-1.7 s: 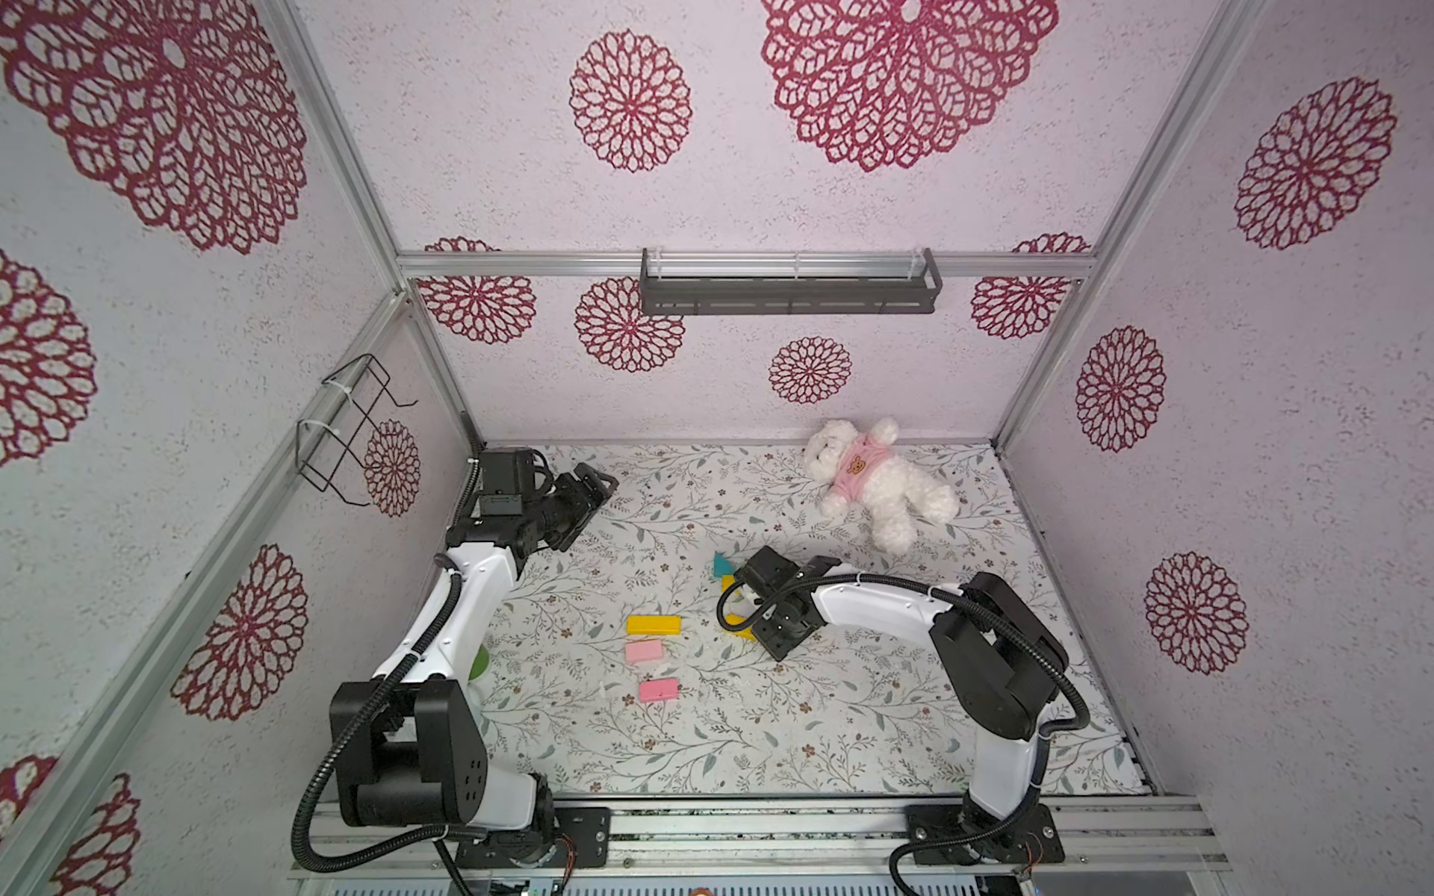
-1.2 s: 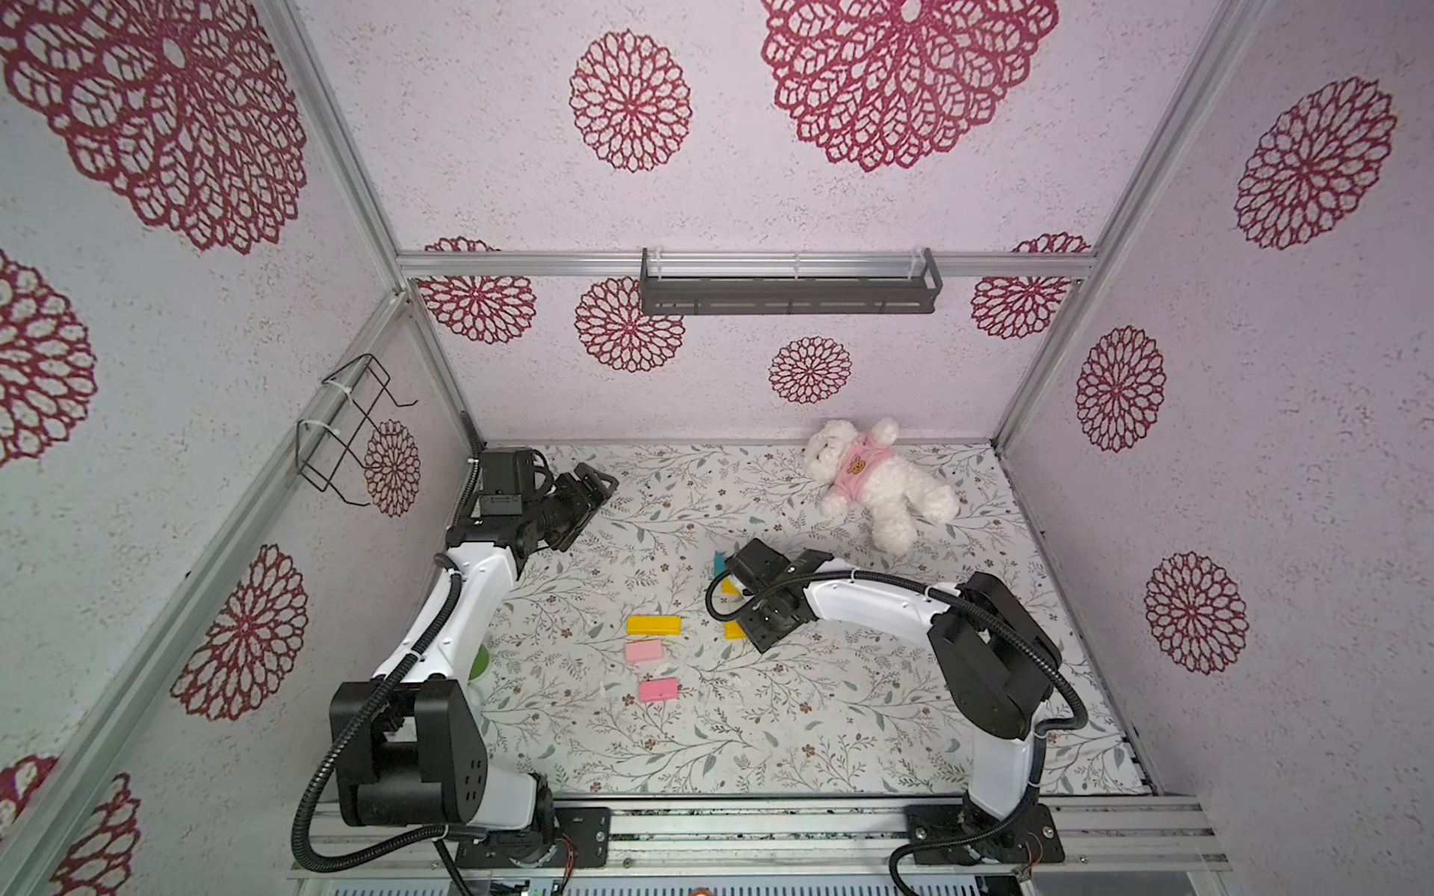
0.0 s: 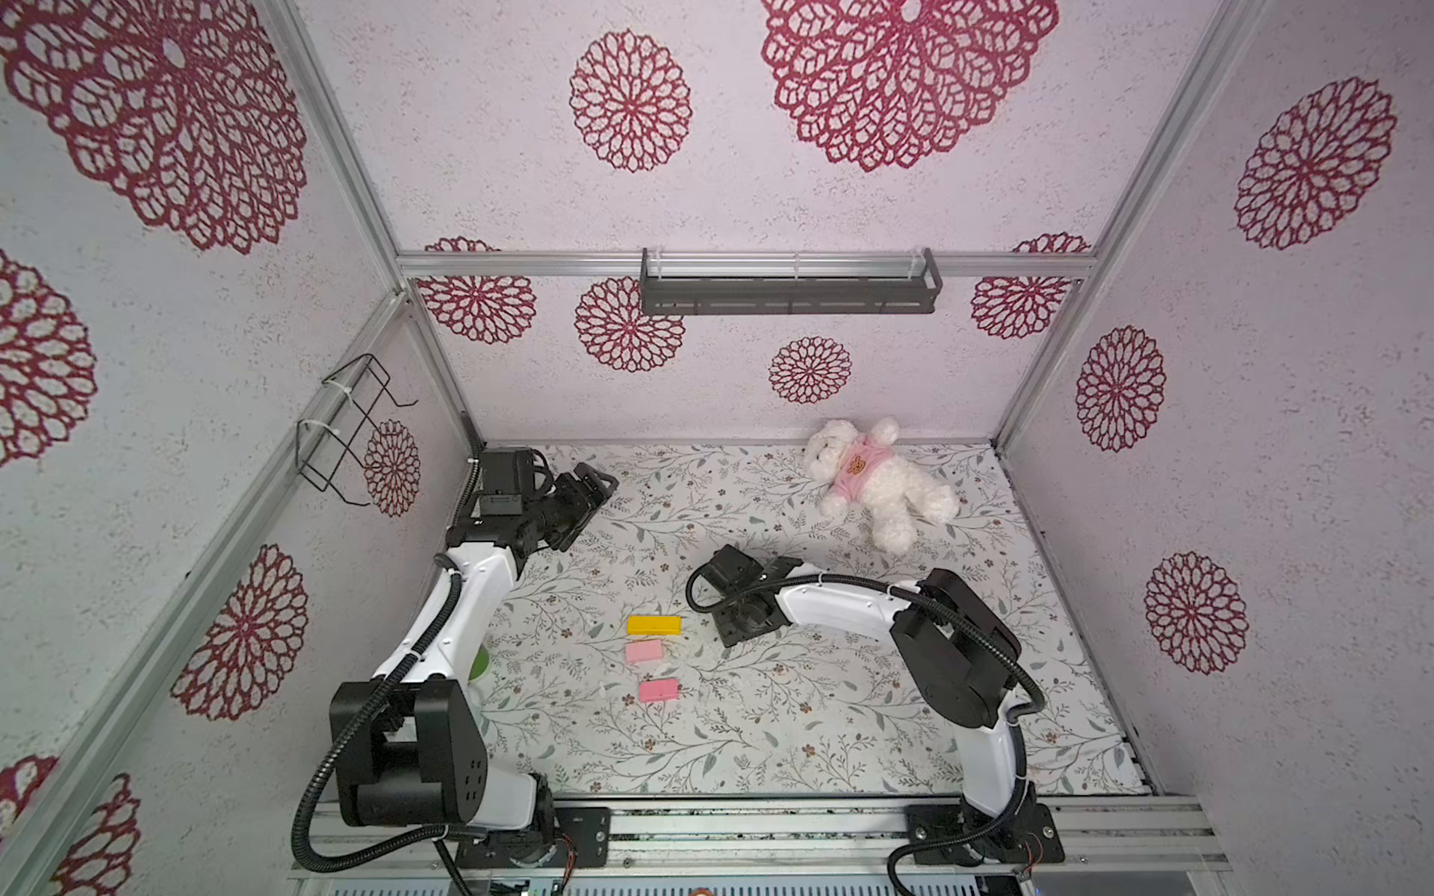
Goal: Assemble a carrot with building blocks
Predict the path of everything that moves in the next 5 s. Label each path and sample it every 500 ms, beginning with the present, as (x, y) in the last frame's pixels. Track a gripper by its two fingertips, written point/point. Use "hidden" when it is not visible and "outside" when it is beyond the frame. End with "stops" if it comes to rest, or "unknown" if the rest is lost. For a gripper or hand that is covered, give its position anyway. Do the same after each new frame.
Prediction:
robot's right gripper: (722, 627)/(747, 618) (714, 616)/(751, 602) (711, 605)/(749, 587) (714, 595)/(751, 576) (727, 609)/(765, 586) (724, 616)/(763, 592) (722, 612)/(761, 588) (736, 626)/(774, 600) (736, 610)/(774, 586) (745, 621)/(780, 597) (746, 616)/(773, 603)

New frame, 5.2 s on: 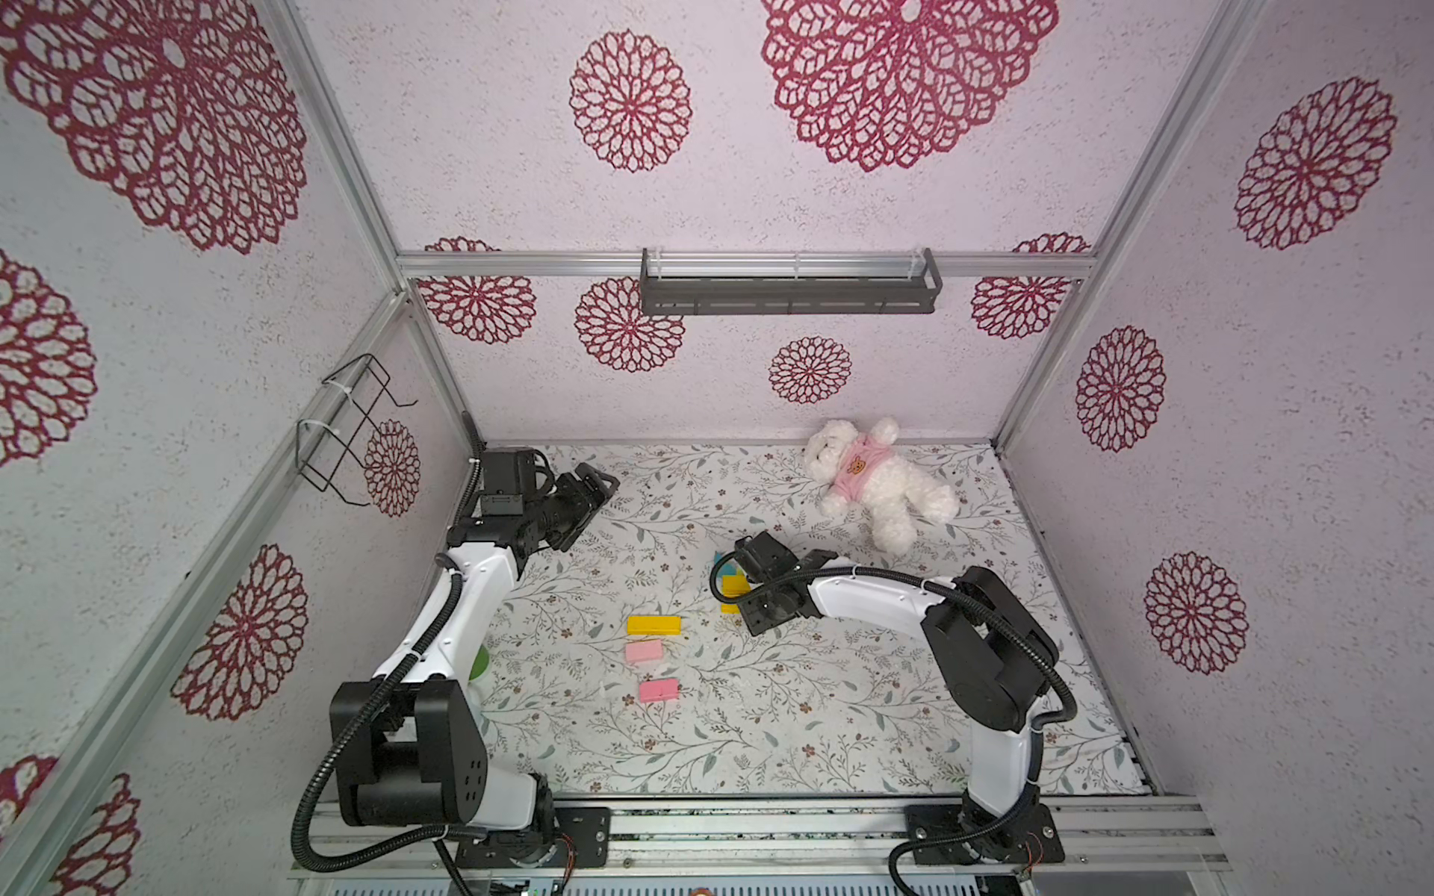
yellow rectangular block: (652, 625) (652, 625) (652, 625) (652, 625) (654, 621) (665, 615) (721, 625) (748, 650) (748, 645) stops
robot's left gripper: (589, 517)/(618, 482) (589, 517)/(618, 482) (572, 514)/(601, 478) stops
robot's right gripper: (746, 614)/(771, 603) (746, 612)/(772, 601) (687, 603)/(725, 584) (641, 629)/(668, 605) (642, 624)/(656, 611) (654, 620)/(666, 608) (712, 629)/(725, 616) (734, 646)/(753, 627) (759, 664)/(783, 645) (755, 645)/(780, 628) (758, 639)/(787, 620)

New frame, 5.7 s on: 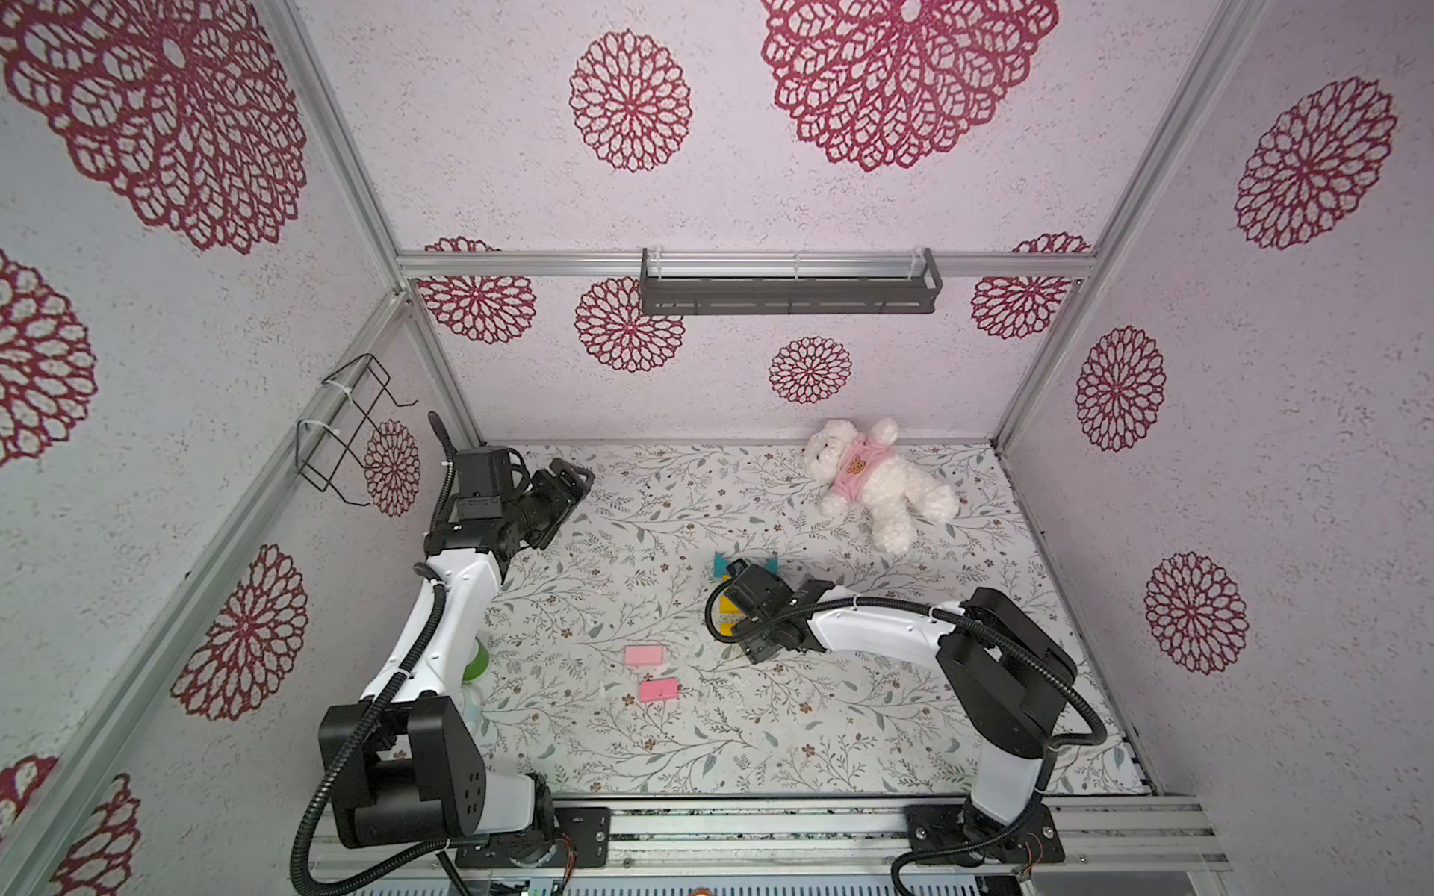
robot's left gripper: (564, 512)/(592, 475) (564, 512)/(593, 475) (565, 512)/(593, 475) (566, 513)/(594, 476) (566, 513)/(594, 476) (566, 513)/(594, 476) (566, 513)/(594, 476) (566, 513)/(594, 476) (525, 511)/(553, 470) stops
robot's right gripper: (748, 634)/(782, 612) (740, 632)/(778, 608) (741, 634)/(780, 609) (753, 634)/(790, 610) (752, 627)/(789, 603) (749, 624)/(786, 600) (745, 619)/(783, 596) (737, 617)/(772, 594) (645, 649)/(674, 622) (633, 666)/(655, 639) (637, 656)/(648, 642)

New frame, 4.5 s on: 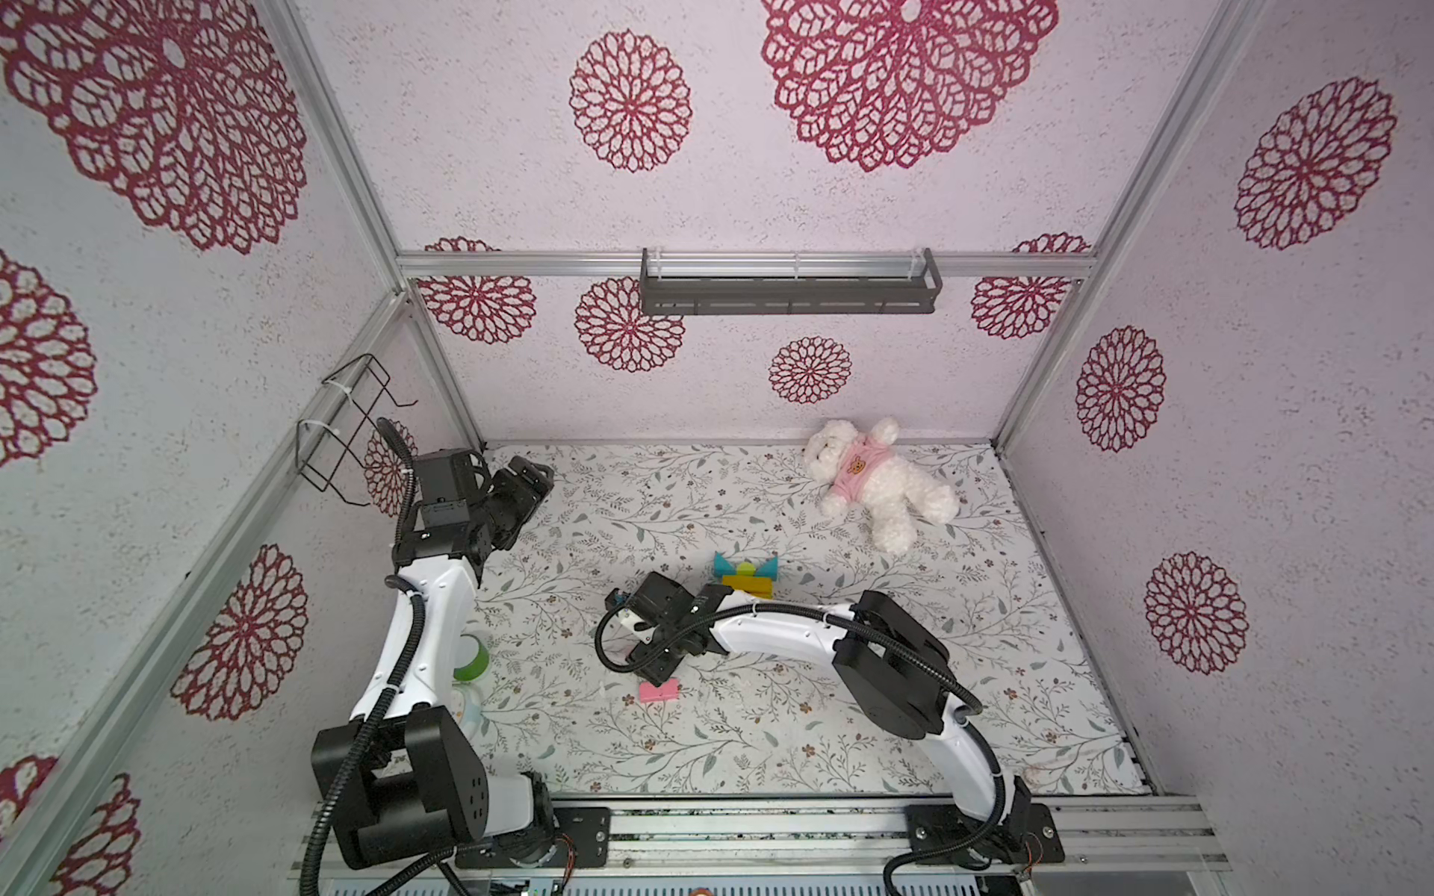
light pink block: hidden (645, 654) (669, 650) (718, 643) (749, 654) stops
robot's right gripper: (633, 666)/(655, 639) (637, 656)/(648, 642) (654, 652)/(664, 639) (717, 643)/(728, 630) (744, 661)/(763, 641) (758, 661)/(779, 641) (789, 637)/(808, 625) (786, 625)/(805, 614) (779, 619)/(797, 609) stops

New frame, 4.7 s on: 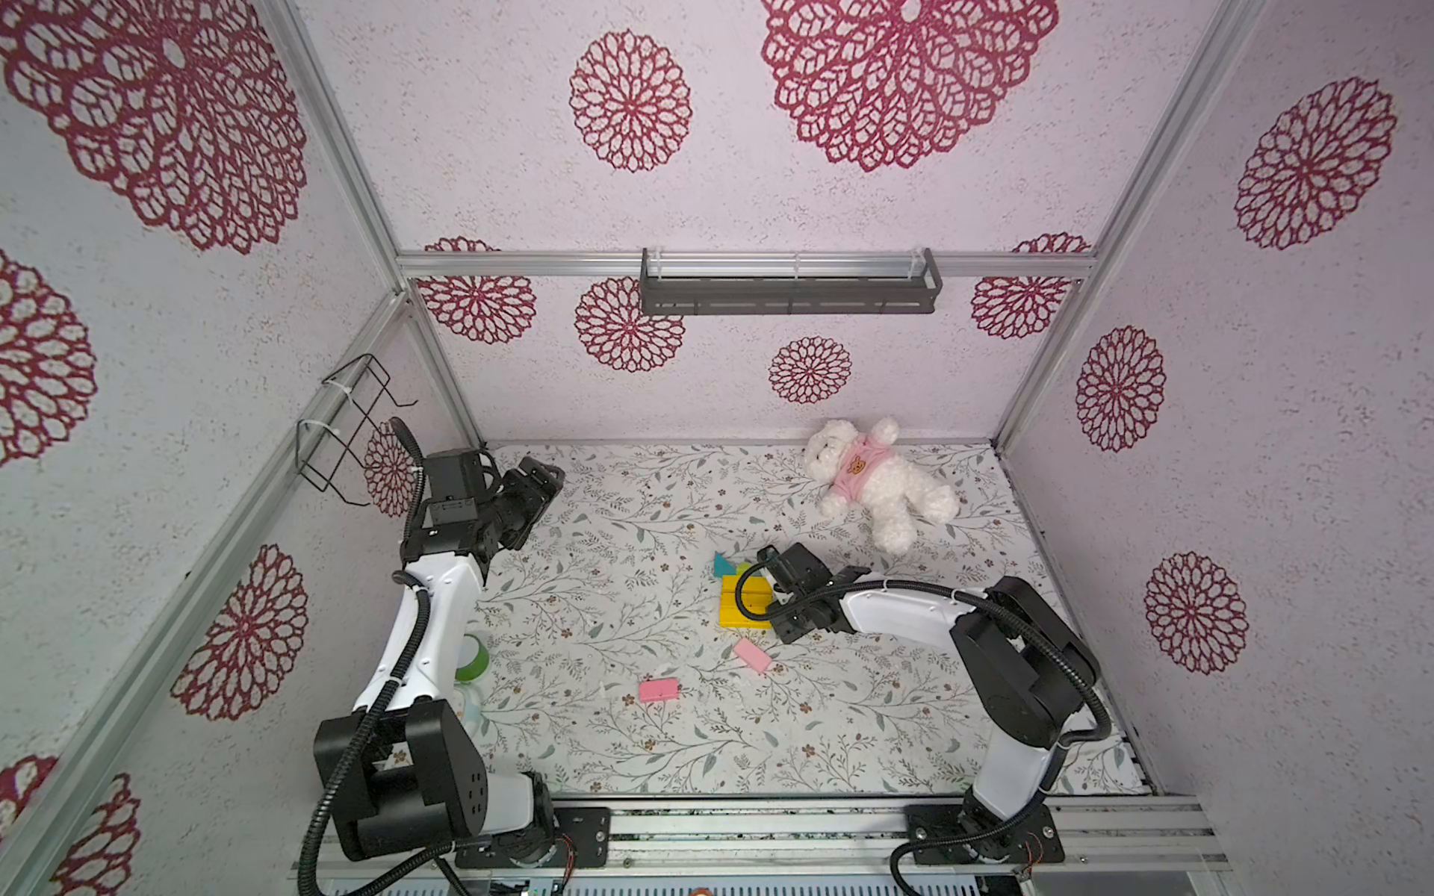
robot's right gripper: (776, 618)/(796, 606) (761, 660)/(775, 650) (763, 684)/(777, 674) (764, 668)/(777, 660) (770, 663)/(783, 655) (760, 659)/(785, 644) (753, 646)/(779, 630) stops

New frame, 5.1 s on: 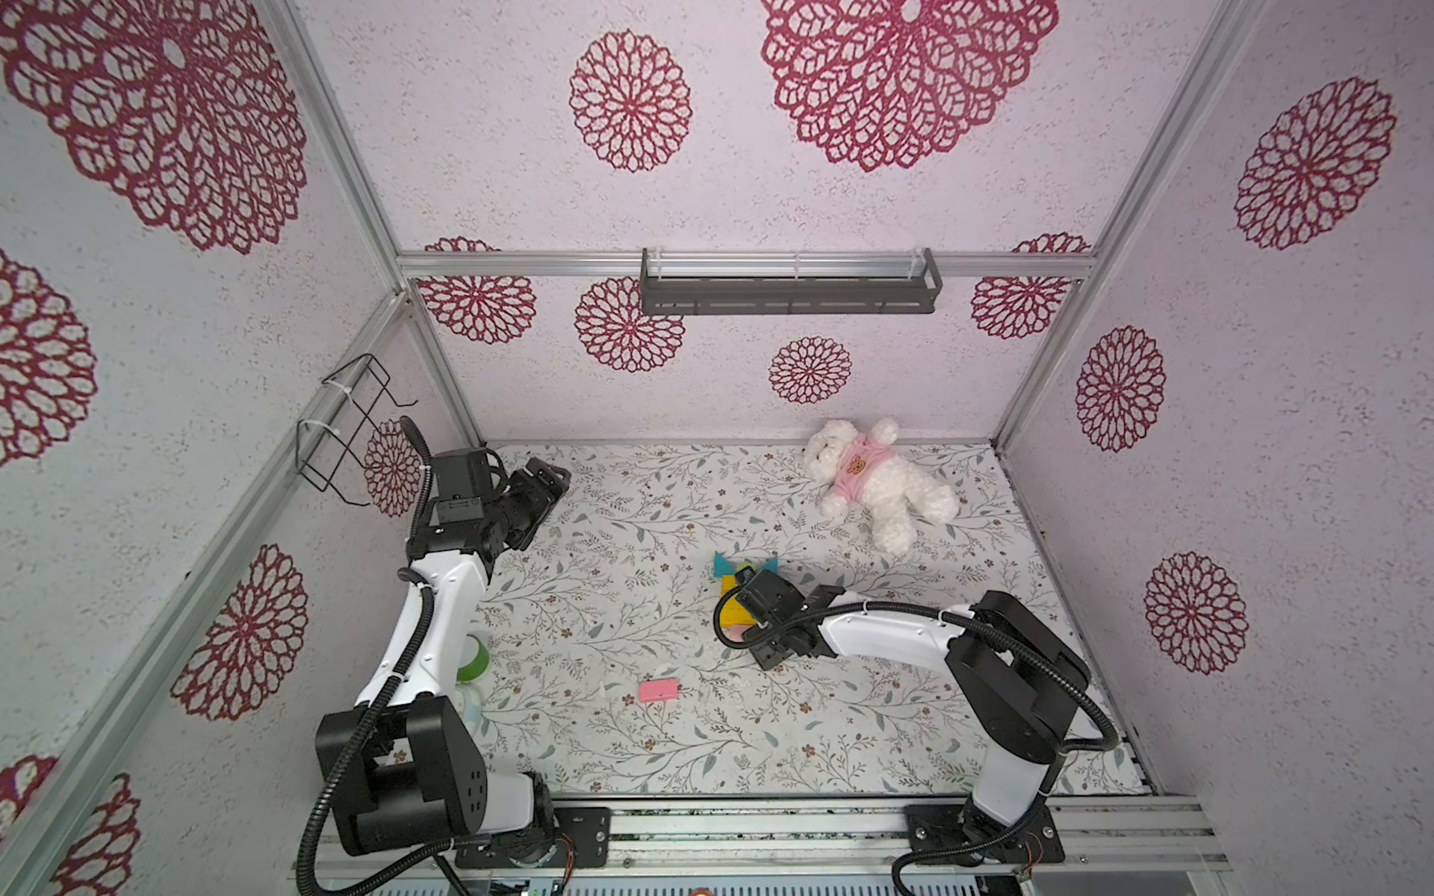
darker pink block: (659, 690) (659, 690) (659, 690) (659, 690) (660, 690) (661, 690) (685, 684) (737, 669) (744, 668) stops
robot's right gripper: (756, 642)/(784, 625) (756, 642)/(784, 624) (730, 637)/(756, 617) (653, 681)/(671, 653) (647, 701)/(661, 673) (655, 695)/(663, 679) (683, 693)/(691, 679) (739, 674)/(749, 660) (753, 675)/(771, 654) (755, 686)/(778, 661) (750, 666)/(775, 644)

